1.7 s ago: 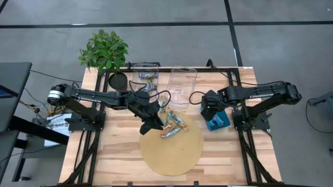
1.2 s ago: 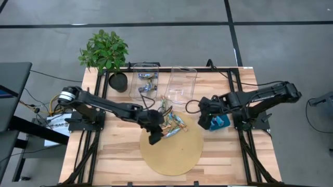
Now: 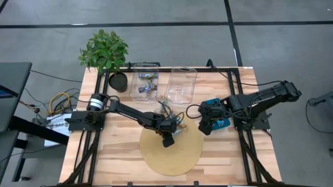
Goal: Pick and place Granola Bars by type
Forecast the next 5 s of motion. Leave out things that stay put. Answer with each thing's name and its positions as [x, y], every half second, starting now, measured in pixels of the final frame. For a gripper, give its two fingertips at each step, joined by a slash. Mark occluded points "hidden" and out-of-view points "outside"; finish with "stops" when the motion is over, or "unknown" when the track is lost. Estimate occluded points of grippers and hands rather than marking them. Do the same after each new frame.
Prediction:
light blue granola bar: [172, 132] hidden hidden [188, 103] [190, 97] [191, 96] [198, 101] [204, 107] [210, 112] stops
robot's left gripper: [168, 132]/[170, 136] [168, 134]/[169, 136] [176, 123]/[177, 124] [186, 107]/[186, 108] [189, 102]/[189, 103] [188, 102]/[189, 103] [182, 99]/[185, 103] [182, 102]/[184, 107] [179, 104]/[181, 109] [156, 114]/[160, 119] [155, 117]/[160, 118]
robot's right gripper: [200, 123]/[202, 118] [199, 123]/[201, 118] [198, 117]/[202, 113] [197, 100]/[200, 99] [189, 97]/[192, 95] [187, 98]/[188, 98] [196, 108]/[196, 108] [216, 111]/[217, 110] [215, 111]/[220, 107] [200, 110]/[203, 104] [200, 108]/[203, 103]

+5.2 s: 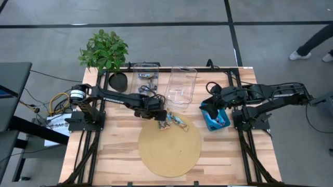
blue and gold granola bar: [161, 122] [161, 122] [162, 121] [163, 119] hidden hidden [182, 89] [182, 88] stops
robot's left gripper: [153, 117]/[159, 118] [156, 119]/[161, 120] [158, 121]/[162, 122] [161, 116]/[163, 117] [174, 87]/[176, 88] [177, 80]/[179, 82] [177, 82]/[181, 86] [169, 104]/[173, 107] [168, 116]/[172, 119] [166, 118]/[172, 120] [167, 119]/[172, 121]
robot's right gripper: [200, 107]/[203, 102] [198, 106]/[201, 101] [197, 106]/[200, 101] [197, 106]/[200, 101] [199, 104]/[202, 99] [205, 90]/[211, 85] [205, 91]/[211, 86] [205, 92]/[211, 87] stops

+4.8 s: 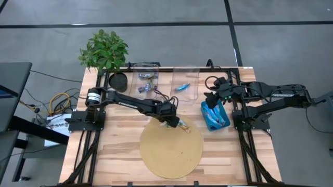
gold and green granola bar: [170, 120] [170, 120] hidden hidden hidden [185, 96] stops
robot's left gripper: [167, 118]/[173, 121] [168, 119]/[172, 121] [173, 119]/[173, 119] [177, 100]/[177, 100] [178, 80]/[180, 81] [181, 88]/[184, 91] [183, 121]/[181, 125] [185, 123]/[182, 128] [187, 124]/[184, 129] [185, 128]/[185, 128] [183, 113]/[183, 114]
robot's right gripper: [204, 93]/[209, 88] [204, 93]/[209, 88] [203, 92]/[208, 87] [204, 85]/[210, 80] [204, 83]/[210, 79] [202, 89]/[207, 84] [205, 116]/[205, 108] [208, 121]/[207, 113] [208, 120]/[208, 113] [208, 120]/[208, 112] [205, 112]/[207, 105]

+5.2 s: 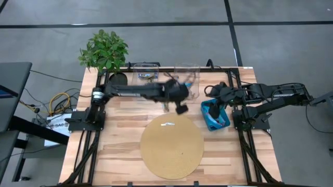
clear container with dark blue bars: [144, 83] [144, 83] [144, 83] [144, 83] [144, 82] [145, 82] [145, 82] [146, 81] [149, 81] [151, 81] [152, 81]
robot's left gripper: [183, 97]/[183, 97] [184, 74]/[185, 75] [179, 79]/[184, 81] [167, 100]/[170, 103] [164, 108]/[166, 109] [162, 105]/[164, 105] [161, 105]/[167, 103] [161, 105]/[166, 104] [170, 105]/[173, 109] [167, 100]/[170, 103] [173, 100]/[175, 104]
robot's right gripper: [203, 104]/[206, 97] [204, 89]/[209, 83] stops

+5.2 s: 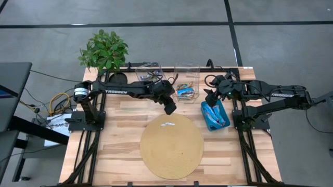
clear container with dark blue bars: [152, 81] [152, 81] [149, 81] [146, 82] [144, 81] stops
robot's left gripper: [173, 100]/[175, 104] [176, 100]/[176, 100] [168, 93]/[168, 93] [157, 96]/[157, 96] [156, 97]/[156, 97] [167, 88]/[168, 89] [161, 97]/[162, 102] [143, 104]/[142, 108] [134, 112]/[133, 116] stops
robot's right gripper: [204, 89]/[209, 84] [204, 89]/[209, 84] [204, 89]/[209, 84] [204, 89]/[209, 84] [203, 91]/[208, 85] [196, 97]/[200, 91] [177, 106]/[181, 100] [164, 109]/[169, 104] [161, 108]/[167, 103] [161, 104]/[167, 100] [160, 104]/[166, 100]

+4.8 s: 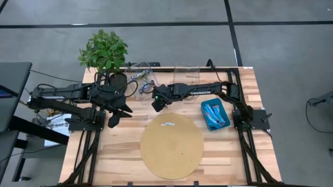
clear plastic container: [186, 82] [186, 82] [191, 81] [195, 83] stops
robot's right gripper: [161, 103]/[166, 99] [160, 105]/[166, 101] [161, 109]/[166, 105] [159, 103]/[164, 99] [156, 106]/[161, 102] [157, 110]/[162, 106] [160, 106]/[165, 101] [161, 105]/[166, 100] [161, 107]/[166, 103] [160, 113]/[166, 109] [160, 108]/[164, 106]

